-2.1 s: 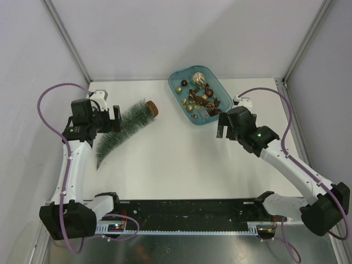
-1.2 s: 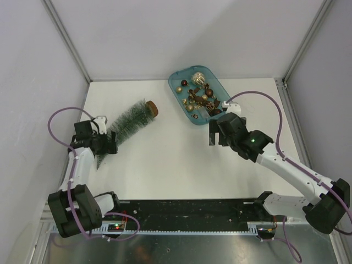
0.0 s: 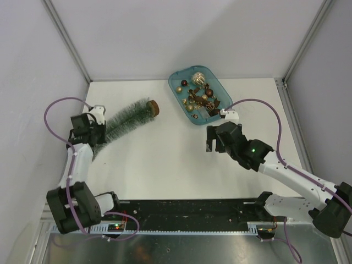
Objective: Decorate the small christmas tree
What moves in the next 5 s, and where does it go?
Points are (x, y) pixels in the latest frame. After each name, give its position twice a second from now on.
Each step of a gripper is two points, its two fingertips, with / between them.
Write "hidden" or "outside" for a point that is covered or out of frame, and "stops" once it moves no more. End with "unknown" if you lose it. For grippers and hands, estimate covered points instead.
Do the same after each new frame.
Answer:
small green christmas tree: (128, 120) (147, 138) (145, 157) (131, 151) (131, 151) (131, 150) (131, 149) (134, 143) (151, 126) (157, 130) (162, 135)
robot's left gripper: (105, 135)/(105, 135) (129, 112)/(129, 112) (144, 119)/(144, 119) (129, 121)/(142, 127) (106, 132)/(124, 131) (113, 129)/(121, 127) (117, 128)/(126, 127) (129, 121)/(129, 121) (147, 118)/(147, 118) (157, 119)/(157, 119) (159, 122)/(159, 122)
robot's right gripper: (208, 142)/(226, 140) (208, 141)/(227, 139) (208, 142)/(226, 141) (203, 144)/(221, 141) (198, 149)/(216, 145) (198, 151)/(216, 147) (198, 151)/(216, 147) (197, 150)/(215, 146) (199, 147)/(217, 144) (199, 145)/(218, 143) (200, 145)/(218, 142)

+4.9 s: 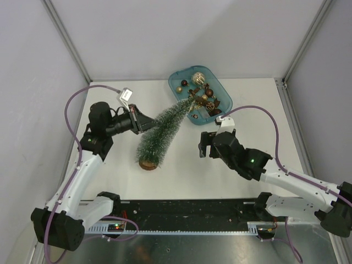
small green christmas tree: (162, 134) (166, 140) (168, 139) (169, 136) (169, 136) (169, 136) (169, 136) (169, 136) (172, 143) (173, 146) (173, 146)
robot's left gripper: (159, 122)/(159, 122) (160, 127)/(160, 127) (159, 133)/(160, 133) (154, 125)/(157, 126) (140, 118)/(151, 119) (131, 119)/(143, 118) (147, 128)/(159, 127) (158, 128)/(168, 127) (167, 134)/(176, 135) (169, 141)/(176, 141) (170, 146)/(176, 147)
robot's right gripper: (200, 145)/(218, 142) (200, 145)/(218, 142) (200, 145)/(218, 142) (200, 144)/(218, 142) (205, 139)/(223, 138) (213, 125)/(230, 128) (212, 119)/(227, 123) (216, 126)/(228, 129) (217, 110)/(232, 115) (194, 104)/(207, 106) (194, 118)/(208, 119)

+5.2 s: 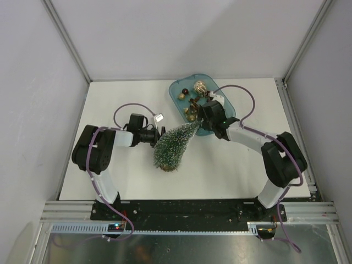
teal tray of ornaments: (202, 104) (210, 122) (212, 125) stops
wire string lights with clear battery box: (206, 123) (216, 142) (218, 145) stops
robot's left gripper: (170, 147)/(176, 148) (169, 150)/(175, 151) (159, 128)/(166, 128) (152, 124)/(161, 123) (149, 126)/(159, 126) (148, 125)/(158, 125) (148, 124)/(158, 125) stops
robot's right gripper: (199, 123)/(212, 124) (209, 143)/(223, 145) (213, 126)/(228, 129) (209, 107)/(223, 108) (228, 118)/(244, 122) (245, 136)/(260, 145) (251, 138)/(260, 150) (253, 134)/(259, 144) (259, 134)/(259, 134) (262, 121)/(262, 121) (250, 127)/(257, 138)

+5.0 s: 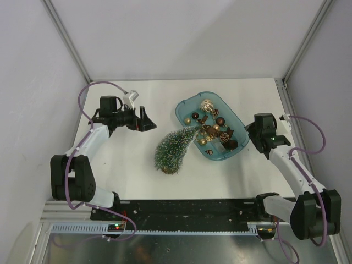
wire string lights with clear battery box: (219, 146) (218, 145) (218, 144) (218, 139) (219, 132) (220, 128) (221, 124) (224, 122) (226, 120) (228, 118) (228, 117)
robot's left gripper: (145, 123)/(156, 126) (145, 123)/(156, 126) (145, 124)/(156, 127) (145, 120)/(156, 123) (158, 96)/(168, 105) (173, 93)/(181, 105) (189, 90)/(195, 102) (188, 94)/(195, 105) (192, 96)/(197, 106) (194, 97)/(201, 109) (197, 103)/(198, 107)
robot's right gripper: (250, 128)/(256, 139) (249, 130)/(252, 136) (254, 127)/(254, 127) (239, 89)/(239, 89) (230, 38)/(230, 38) (224, 16)/(224, 16) (237, 19)/(237, 19) (253, 19)/(253, 19) (271, 18)/(271, 18) (283, 15)/(283, 15) (289, 15)/(289, 15)

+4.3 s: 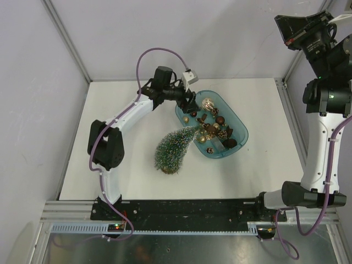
wire string lights with clear battery box: (228, 118) (228, 117) (229, 117) (212, 96) (196, 73) (172, 98) (157, 118) (154, 129) (149, 140) (150, 146) (156, 151)
robot's left gripper: (195, 98)/(201, 109) (195, 100)/(200, 109) (197, 103)/(197, 103) (185, 77)/(185, 77) (162, 52)/(162, 52) (139, 68)/(139, 68) (135, 114)/(135, 114) (127, 123)/(127, 123) (123, 125)/(123, 125) (132, 136)/(133, 137) (128, 128)/(143, 142)
robot's right gripper: (279, 16)/(279, 16) (288, 15)/(288, 15) (289, 15)/(289, 15) (291, 16)/(291, 16) (293, 18)/(293, 18) (279, 33)/(279, 33) (210, 67)/(210, 67) (208, 70)/(208, 70) (207, 72)/(207, 72) (208, 70)/(208, 70) (239, 68)/(239, 68)

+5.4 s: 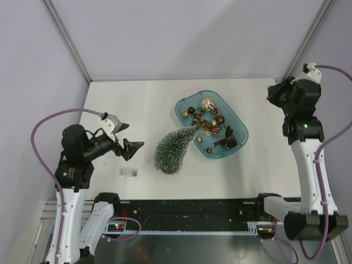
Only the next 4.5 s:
small green christmas tree: (173, 149) (173, 149) (173, 149) (174, 149) (180, 148) (178, 148) (175, 149) (176, 155) stops
wire string lights with clear battery box: (168, 153) (181, 161) (193, 163) (201, 165) (201, 166) (202, 169) (202, 168) (199, 160) (196, 154) (188, 156)
robot's left gripper: (130, 125)/(143, 141) (130, 122)/(143, 143) (138, 125)/(146, 153) (180, 150)/(174, 177) (209, 159)/(204, 183) (210, 164)/(207, 179) (205, 190)/(205, 190) (178, 182)/(178, 182) (172, 173)/(172, 173) (183, 168)/(182, 171)
robot's right gripper: (270, 88)/(270, 88) (282, 127)/(282, 127) (255, 164)/(255, 164) (250, 169)/(250, 169) (250, 166)/(250, 166) (250, 169)/(250, 169) (251, 154)/(251, 154) (253, 130)/(253, 130) (256, 115)/(256, 115) (245, 136)/(245, 136)

